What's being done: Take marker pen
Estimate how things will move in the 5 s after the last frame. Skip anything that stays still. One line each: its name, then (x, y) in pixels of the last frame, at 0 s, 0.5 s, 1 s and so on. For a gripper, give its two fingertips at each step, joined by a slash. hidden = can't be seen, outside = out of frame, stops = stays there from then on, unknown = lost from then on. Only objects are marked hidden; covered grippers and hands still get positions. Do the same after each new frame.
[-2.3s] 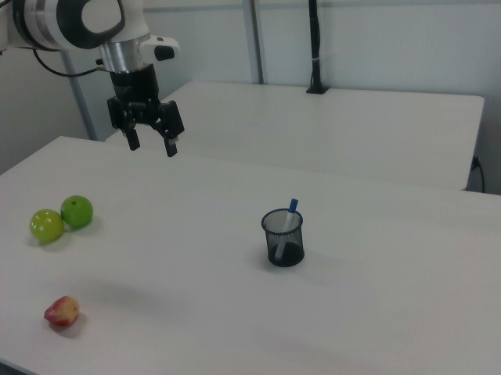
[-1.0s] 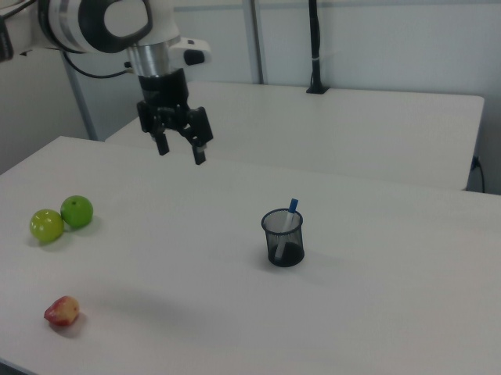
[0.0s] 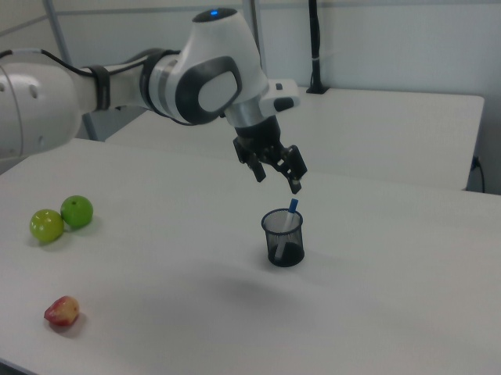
blue and white marker pen: (286, 230) (286, 230) (286, 230) (285, 230) (285, 230) (285, 229) (287, 227) (291, 218) (296, 210) (298, 197) (282, 186)
gripper: (296, 190)/(264, 180) (310, 200)/(278, 191) (310, 205)/(281, 196) (306, 209)/(289, 204) (300, 208)/(291, 206) (298, 208)/(293, 206) (300, 206)/(294, 204) (303, 202)/(298, 200) (305, 190)/(299, 189) (313, 170)/(307, 168) (307, 160)/(301, 158)

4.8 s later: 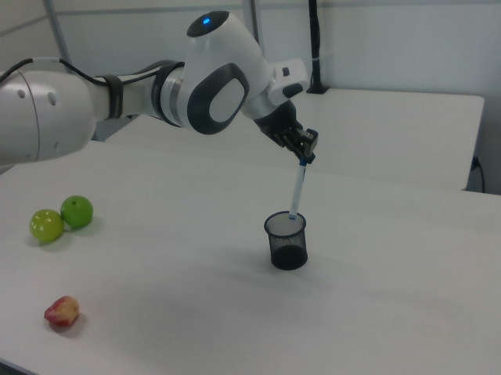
blue and white marker pen: (298, 187) (255, 182) (215, 181) (191, 201) (168, 222) (151, 238) (154, 243) (156, 250) (159, 257) (160, 262) (159, 262)
gripper: (312, 160)/(306, 158) (289, 158)/(283, 156) (226, 155)/(220, 154) (177, 175)/(171, 174) (159, 205)/(154, 204) (167, 219)/(162, 219) (170, 223)/(164, 222) (172, 224)/(162, 223) (180, 222)/(152, 218) (182, 210)/(152, 205) (177, 174)/(144, 168)

